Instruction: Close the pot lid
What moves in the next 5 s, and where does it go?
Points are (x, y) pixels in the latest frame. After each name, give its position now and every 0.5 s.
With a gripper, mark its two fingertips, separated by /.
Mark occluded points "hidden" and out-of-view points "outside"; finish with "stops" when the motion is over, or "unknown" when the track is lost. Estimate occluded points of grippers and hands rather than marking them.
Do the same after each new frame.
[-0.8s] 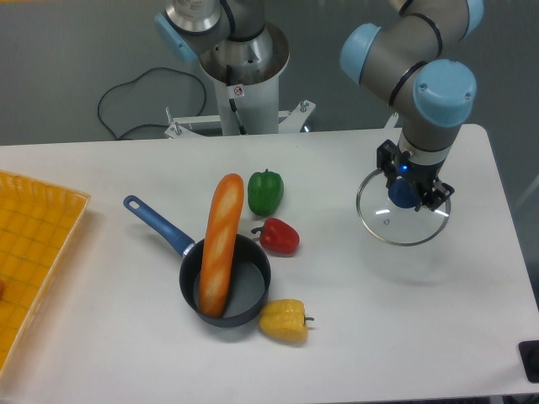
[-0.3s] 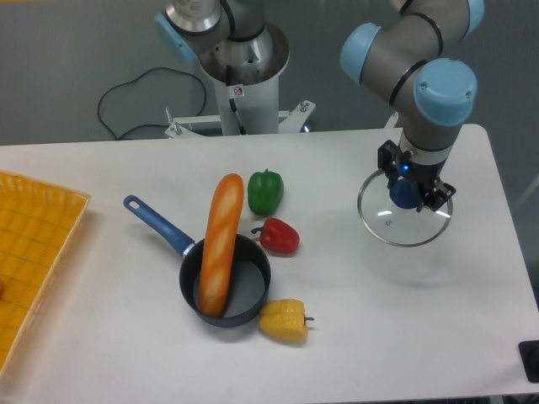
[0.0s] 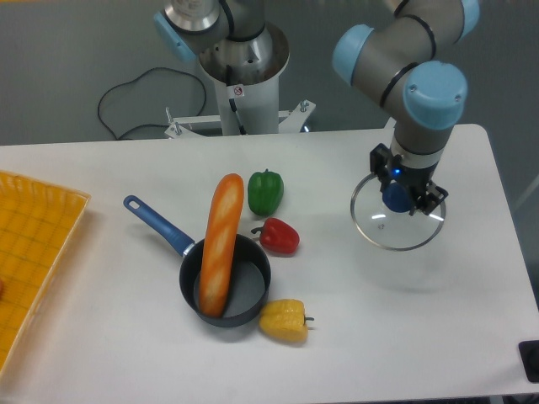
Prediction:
glass pot lid with blue knob: (398, 210) (353, 223) (307, 235) (272, 243) (247, 246) (229, 248) (229, 255) (228, 260) (223, 264) stops
gripper: (409, 206)/(395, 195) (365, 219)/(351, 208) (312, 231)/(297, 220) (275, 241)/(261, 230) (250, 238)/(236, 227) (235, 242)/(220, 232) (239, 251)/(223, 241) (236, 255)/(220, 245) (231, 259)/(215, 249) stops

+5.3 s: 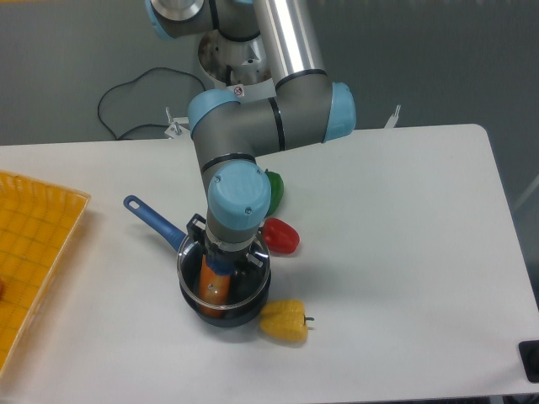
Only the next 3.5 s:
gripper: (230, 266)/(215, 256) (231, 268)/(216, 258) (231, 269)/(215, 258) (230, 272)/(213, 260) (236, 279)/(206, 258) (240, 280)/(201, 253) (238, 253)/(196, 226) (314, 229)/(269, 209)

